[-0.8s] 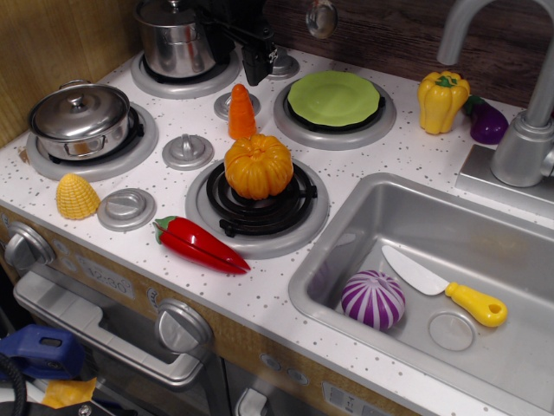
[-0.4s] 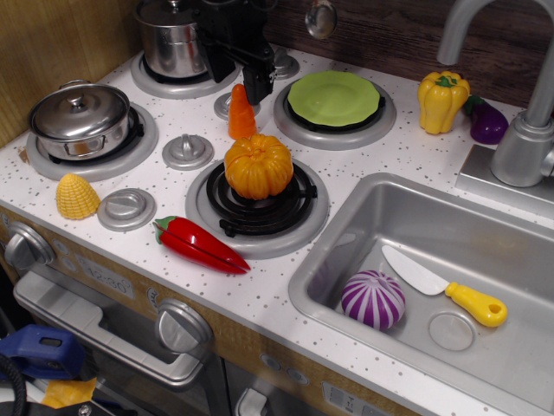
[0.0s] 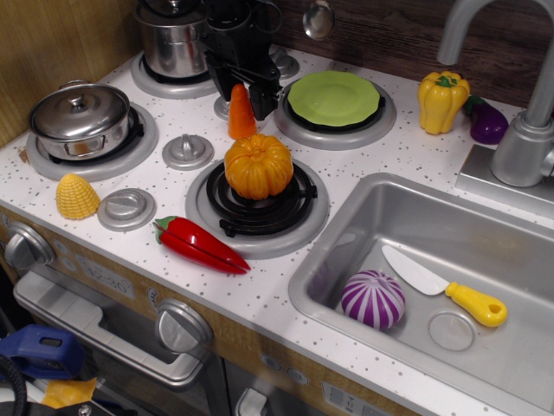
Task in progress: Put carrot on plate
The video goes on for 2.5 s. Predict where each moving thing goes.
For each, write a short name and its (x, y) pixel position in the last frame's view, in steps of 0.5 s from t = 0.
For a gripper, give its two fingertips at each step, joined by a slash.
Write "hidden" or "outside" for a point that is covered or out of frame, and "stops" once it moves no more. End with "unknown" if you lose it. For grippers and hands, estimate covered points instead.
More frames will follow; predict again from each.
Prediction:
orange toy carrot: (241, 114) (246, 114) (246, 103) (280, 83) (307, 73) (323, 79)
black robot gripper: (228, 101)/(261, 120) (235, 108)/(255, 120) (235, 95)/(256, 109) (269, 76)/(290, 90) (295, 67)/(317, 80) (310, 72)/(333, 85)

